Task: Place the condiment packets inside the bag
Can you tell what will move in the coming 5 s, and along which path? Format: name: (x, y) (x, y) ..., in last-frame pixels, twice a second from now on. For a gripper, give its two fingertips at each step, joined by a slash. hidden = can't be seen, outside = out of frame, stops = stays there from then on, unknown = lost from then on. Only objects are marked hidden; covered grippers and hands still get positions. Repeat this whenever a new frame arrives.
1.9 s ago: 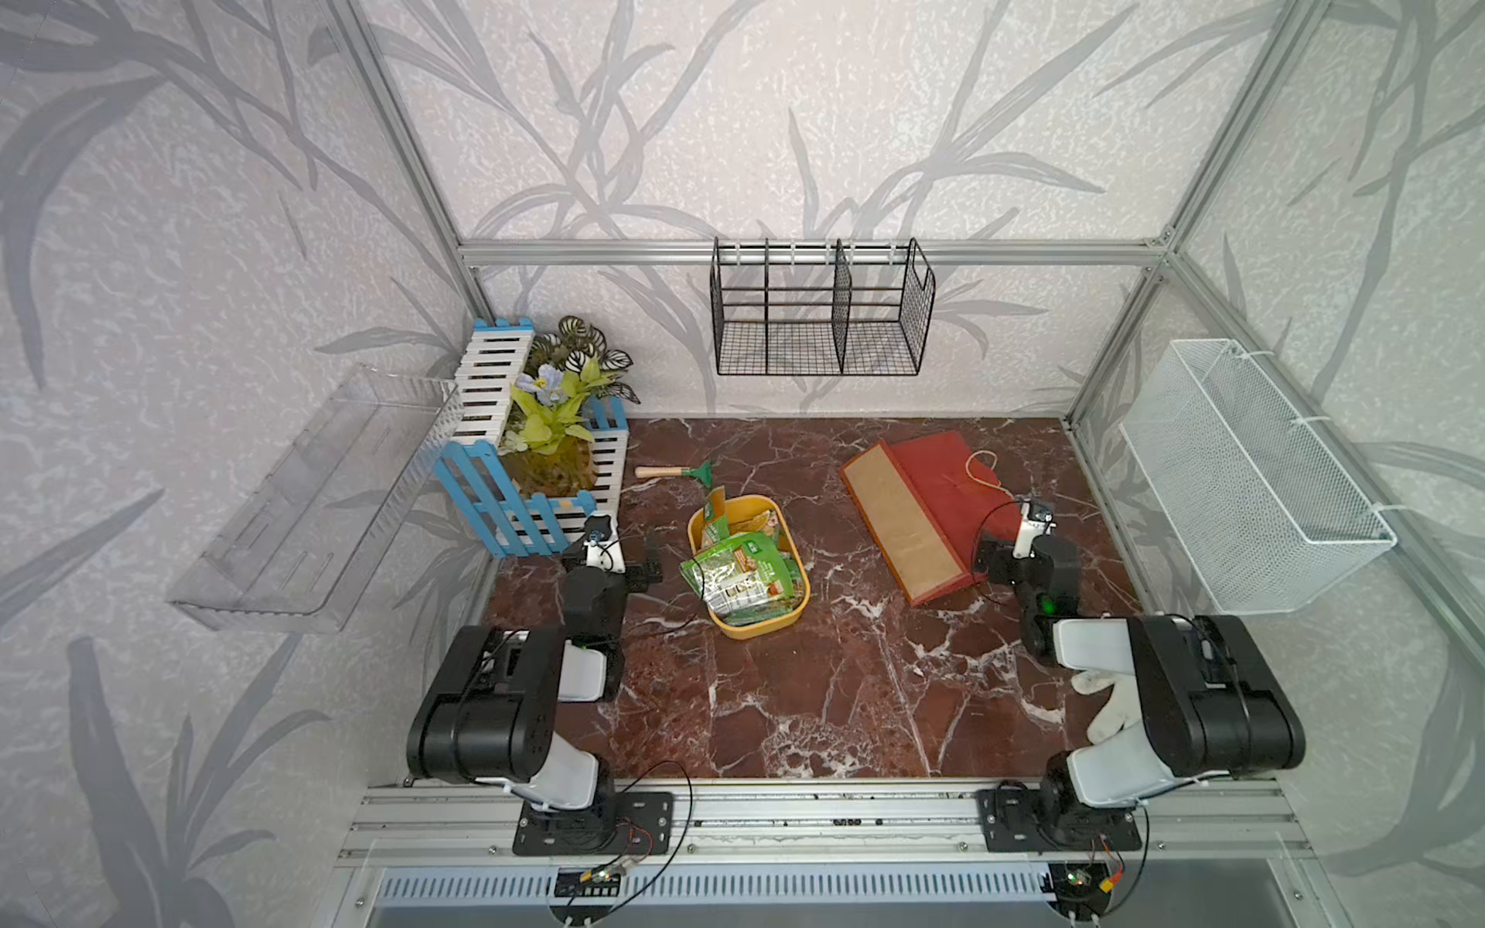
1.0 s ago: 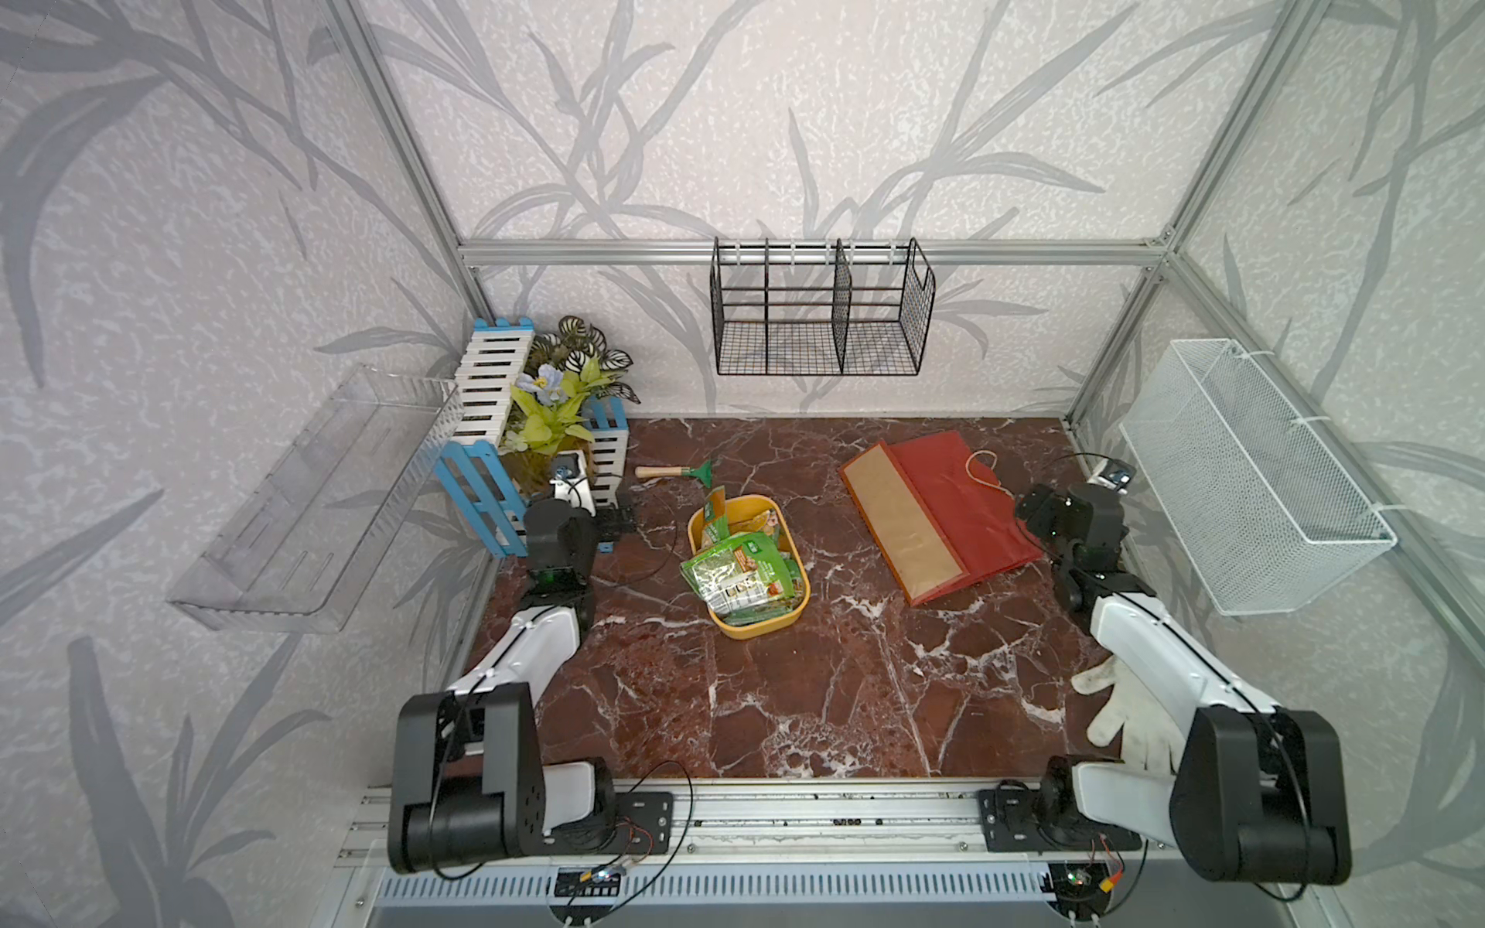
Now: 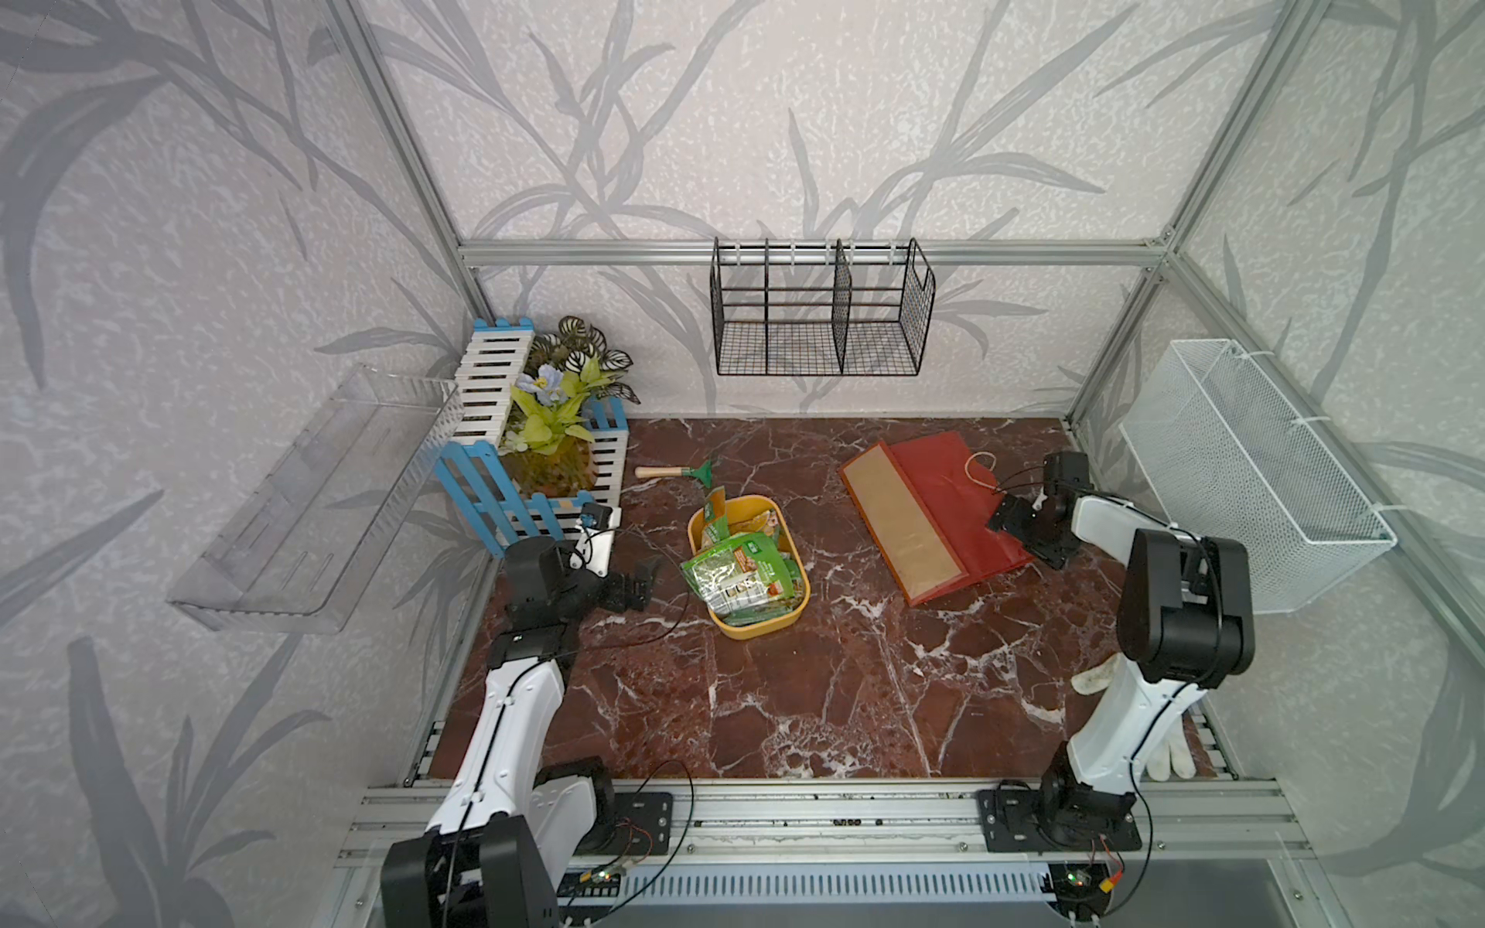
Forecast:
red paper bag: (937, 515) (898, 501) (891, 503) (891, 503) (884, 502) (917, 477) (902, 503) (858, 536) (818, 534) (798, 538) (856, 562)
robot's left gripper: (608, 542)/(660, 559) (608, 532)/(660, 555) (623, 534)/(673, 563) (636, 527)/(685, 559) (652, 526)/(700, 563) (718, 471)/(766, 517) (733, 440)/(785, 479) (746, 436)/(797, 467) (741, 457)/(792, 484) (728, 488)/(778, 509) (743, 497)/(749, 500)
robot's right gripper: (992, 523)/(1033, 550) (947, 536)/(978, 555) (952, 511)/(988, 533) (937, 516)/(958, 532) (933, 520)/(935, 521) (912, 486)/(912, 486) (930, 534)/(930, 534) (894, 568)/(894, 568) (832, 598)/(833, 598) (805, 597)/(810, 594) (786, 586)/(810, 571)

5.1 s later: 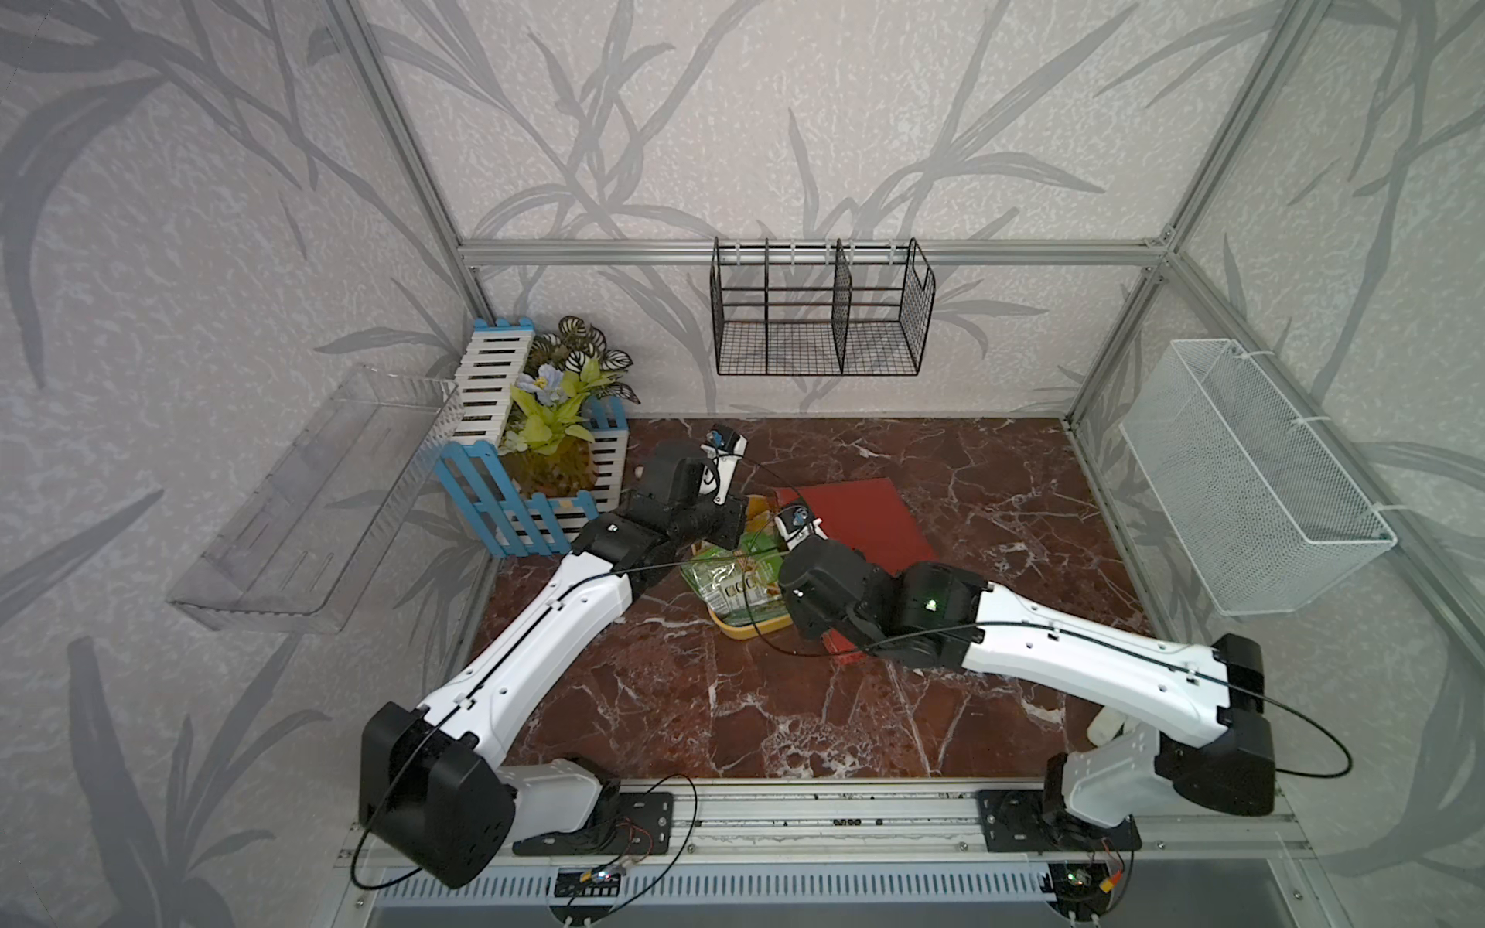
red paper bag: (865, 566) (867, 566) (868, 566) (868, 566) (858, 552) (831, 531) (837, 535) (847, 538) (880, 538) (902, 535) (928, 545)
robot's left gripper: (743, 499)/(749, 502) (688, 499)/(696, 501) (668, 500)/(676, 502) (665, 500)/(673, 502) (656, 494)/(678, 498) (737, 483)/(788, 508) (767, 480)/(815, 508) (797, 490)/(802, 492) (814, 486)/(814, 486) (803, 452)/(815, 463) (785, 414)/(841, 457)
robot's right gripper: (787, 581)/(816, 565) (802, 577)/(853, 552) (806, 583)/(847, 556) (824, 572)/(854, 552) (852, 546)/(852, 546) (882, 508)/(883, 508) (887, 518)/(888, 518) (893, 524)/(894, 524) (969, 530)/(970, 530) stops

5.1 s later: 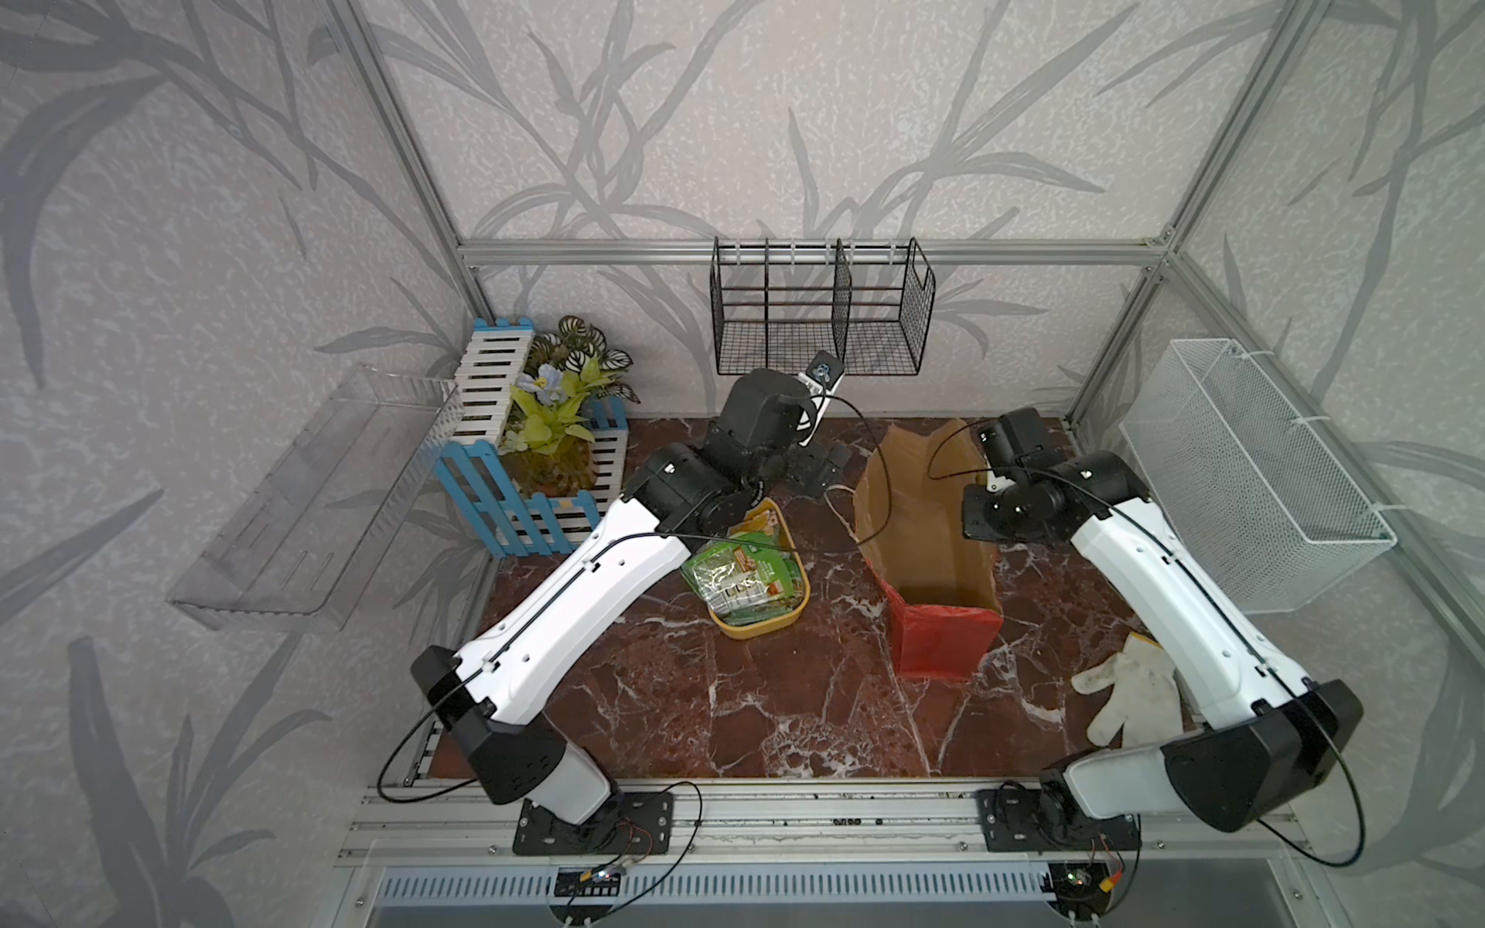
large green and white packet: (742, 573) (742, 573) (742, 573) (742, 573) (742, 573) (742, 573) (742, 574) (739, 561) (753, 510) (845, 463) (915, 446)
robot's left gripper: (777, 402)/(837, 444) (715, 428)/(775, 460) (655, 465)/(717, 490) (568, 507)/(625, 507) (582, 551)/(631, 547) (597, 559)/(643, 561) (598, 561)/(644, 564) (596, 559)/(642, 562) (576, 566)/(626, 560) (573, 554)/(624, 551) (582, 555)/(633, 556)
robot's right gripper: (979, 523)/(980, 523) (949, 489)/(967, 493) (945, 450)/(1007, 458) (851, 477)/(915, 452) (751, 547)/(795, 511) (738, 552)/(769, 523) (743, 565)/(755, 552) (751, 561)/(752, 561) (764, 510)/(765, 509) (868, 450)/(869, 450) (942, 458)/(943, 458)

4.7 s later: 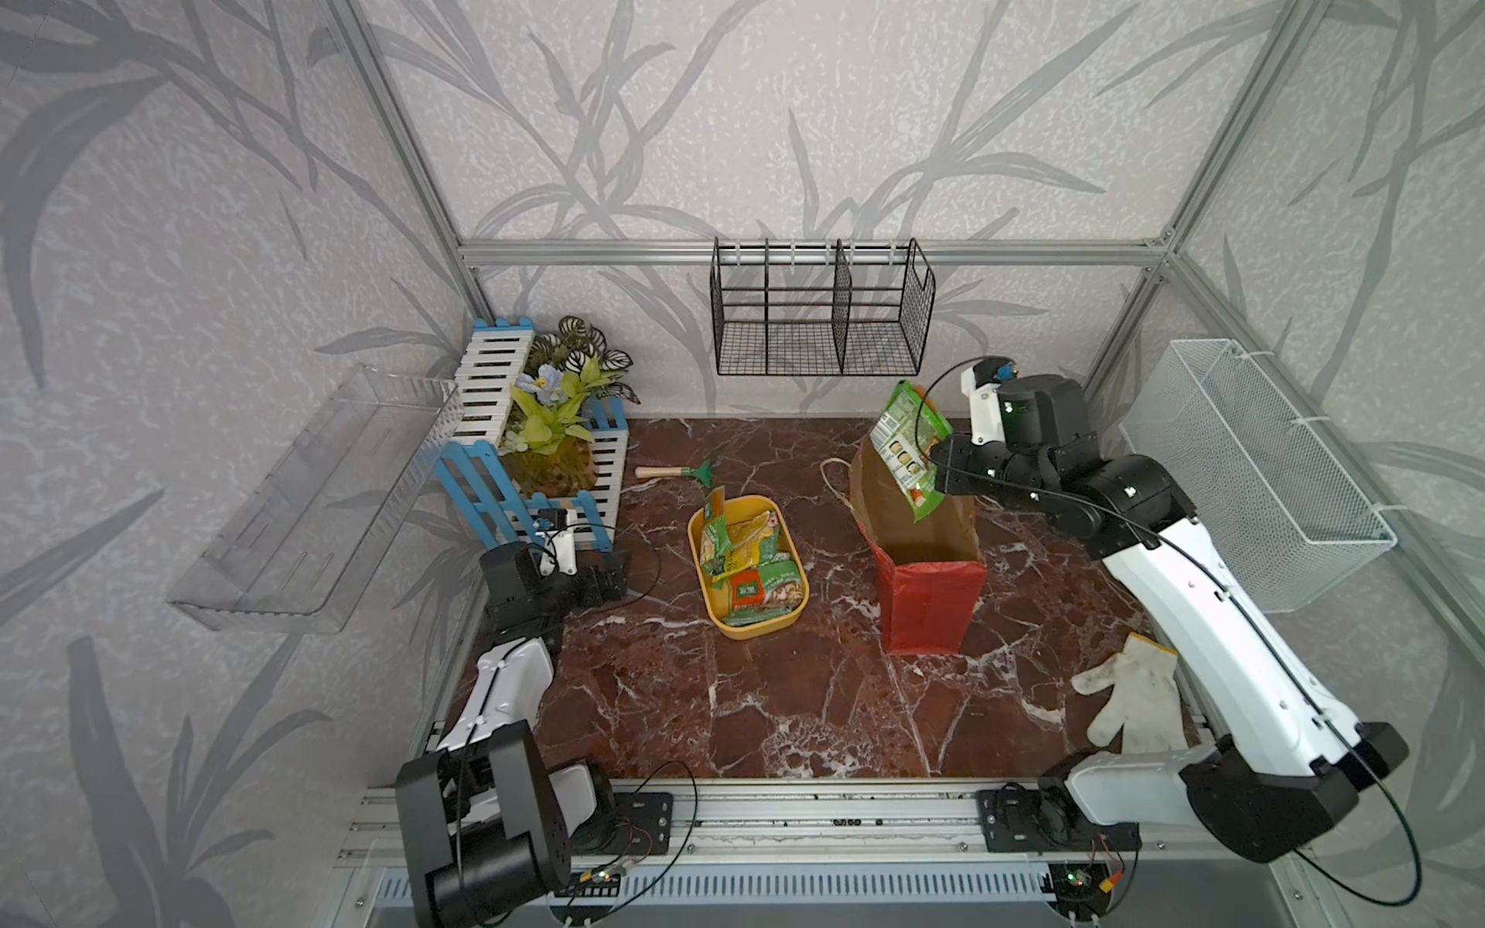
large green and white packet: (912, 448) (917, 444) (925, 479) (911, 532) hidden hidden (919, 552) stops
small yellow, orange and green packet: (717, 529) (717, 529) (717, 529) (717, 529) (717, 529) (717, 529) (717, 531) (717, 531) (733, 473) (815, 445) (916, 453)
robot's left gripper: (579, 555)/(629, 554) (584, 556)/(634, 557) (585, 555)/(635, 557) (585, 554)/(635, 557) (580, 558)/(630, 558) (551, 564)/(601, 554) (551, 561)/(600, 551) (555, 559)/(604, 551) (579, 553)/(627, 553) (608, 555)/(655, 566) (621, 559)/(668, 574)
robot's right gripper: (930, 452)/(931, 452) (937, 454)/(938, 455) (936, 428)/(947, 432) (918, 417)/(957, 423) (775, 474)/(827, 460) (714, 512)/(762, 503) (694, 516)/(729, 511) (710, 522)/(710, 522) (726, 481)/(726, 481) (771, 442)/(771, 442) (940, 427)/(940, 427)

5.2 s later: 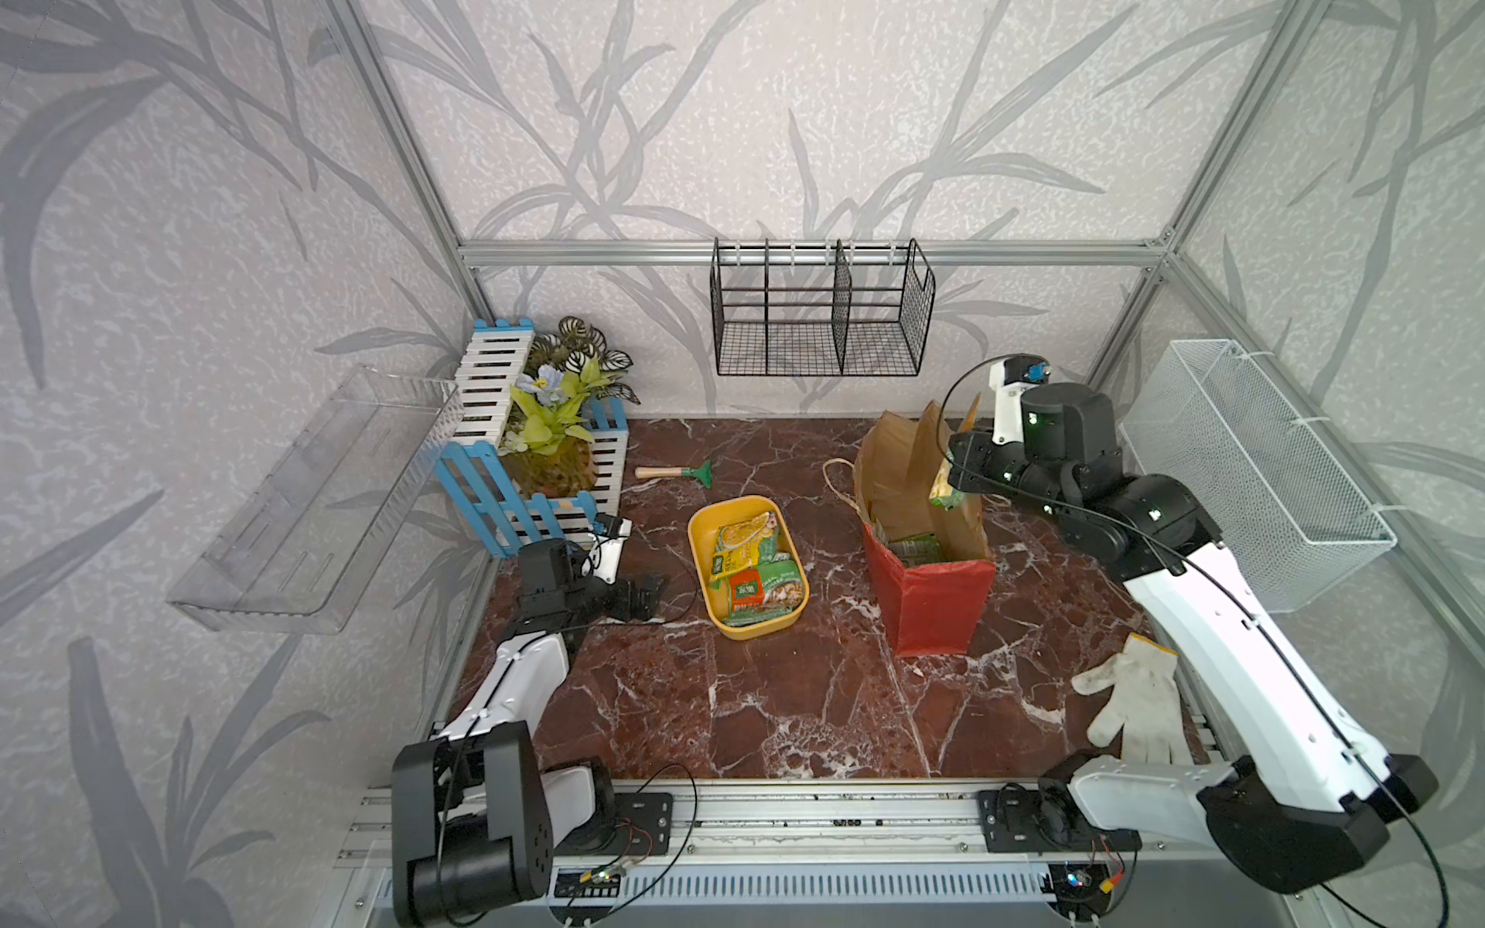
yellow and green packet: (754, 554) (754, 554) (754, 554) (754, 554) (754, 554) (754, 554) (750, 554) (747, 550) (760, 503) (811, 429) (906, 426)
robot's left gripper: (623, 560)/(669, 576) (621, 561)/(668, 576) (605, 565)/(653, 573) (576, 567)/(622, 562) (568, 568)/(611, 557) (569, 567)/(611, 557) (570, 567)/(613, 557) (572, 566)/(614, 557) (573, 567)/(615, 557) (577, 567)/(618, 558) (619, 560)/(661, 568)
robot's right gripper: (950, 441)/(950, 441) (935, 449)/(935, 449) (903, 454)/(946, 452) (760, 527)/(801, 493) (747, 581)/(764, 535) (747, 576)/(753, 534) (748, 552)/(751, 531) (743, 532)/(744, 530) (745, 474)/(747, 473) (811, 431)/(814, 430) (932, 453)/(934, 452)

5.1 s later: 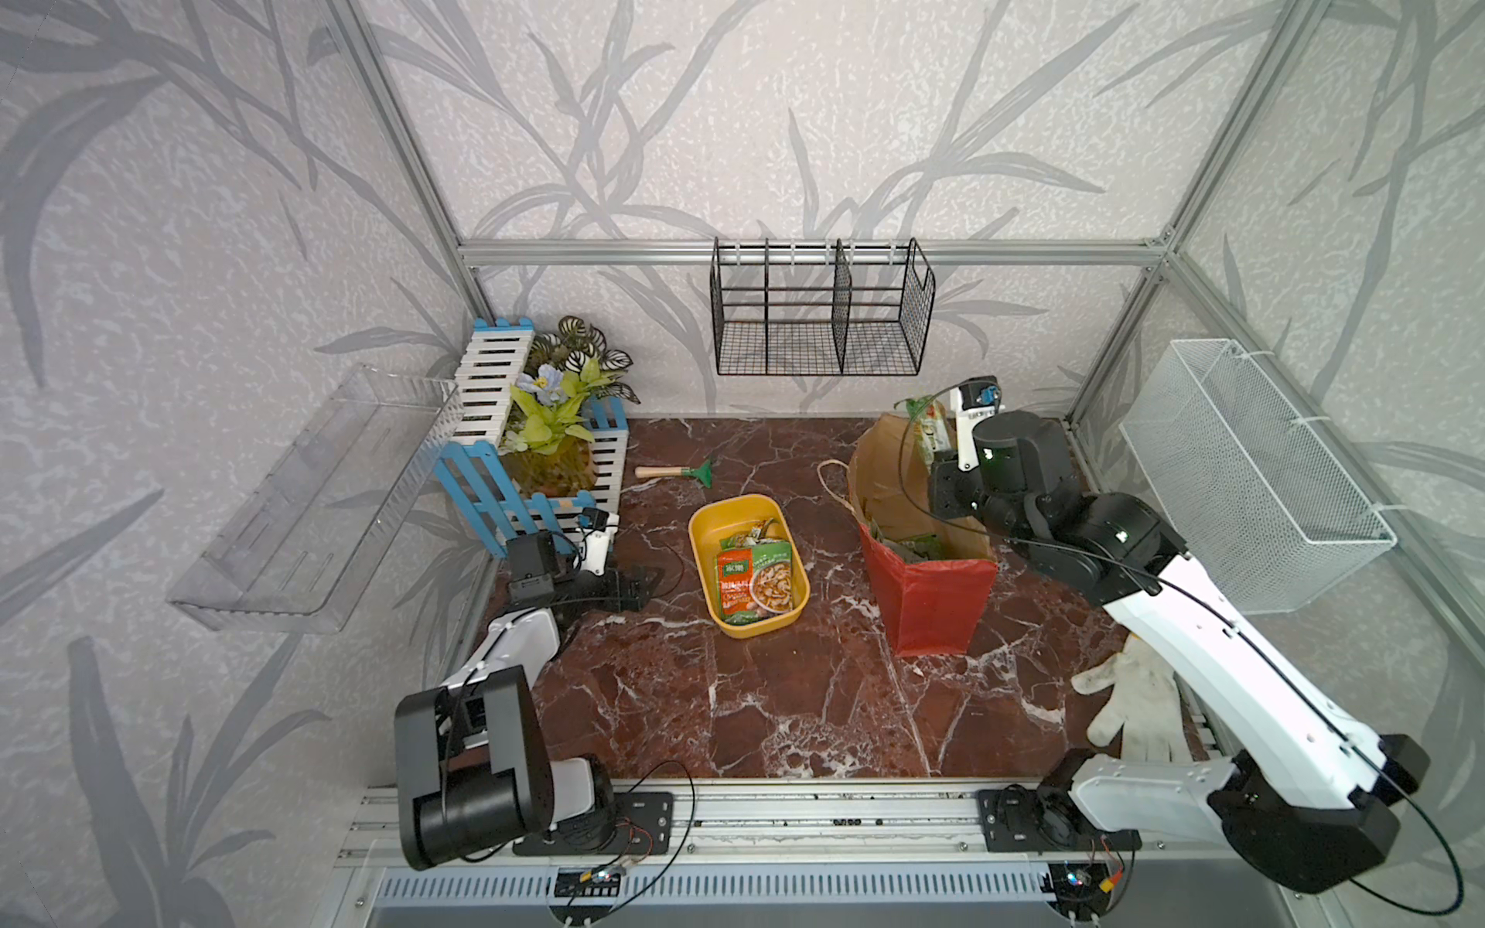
yellow and green packet: (926, 429) (937, 445) (923, 507) (893, 538) hidden (884, 524) (884, 524) (884, 524) hidden hidden hidden
orange and green soup packet: (756, 580) (756, 580) (756, 580) (756, 580) (756, 580) (756, 580) (756, 580) (756, 580) (757, 565) (759, 540) (747, 529)
robot's left gripper: (619, 562)/(662, 571) (615, 565)/(658, 573) (601, 565)/(643, 568) (578, 567)/(617, 560) (576, 568)/(613, 558) (577, 568)/(613, 558) (578, 567)/(614, 558) (580, 567)/(615, 558) (580, 567)/(615, 558) (583, 563)/(619, 557) (618, 563)/(660, 571)
robot's right gripper: (937, 457)/(940, 457) (947, 479)/(949, 479) (899, 473)/(938, 466) (766, 534)/(799, 498) (726, 563)/(748, 527) (728, 580)/(744, 547) (722, 578)/(735, 548) (721, 570)/(730, 538) (734, 565)/(734, 565) (733, 515)/(733, 515) (772, 459)/(772, 459)

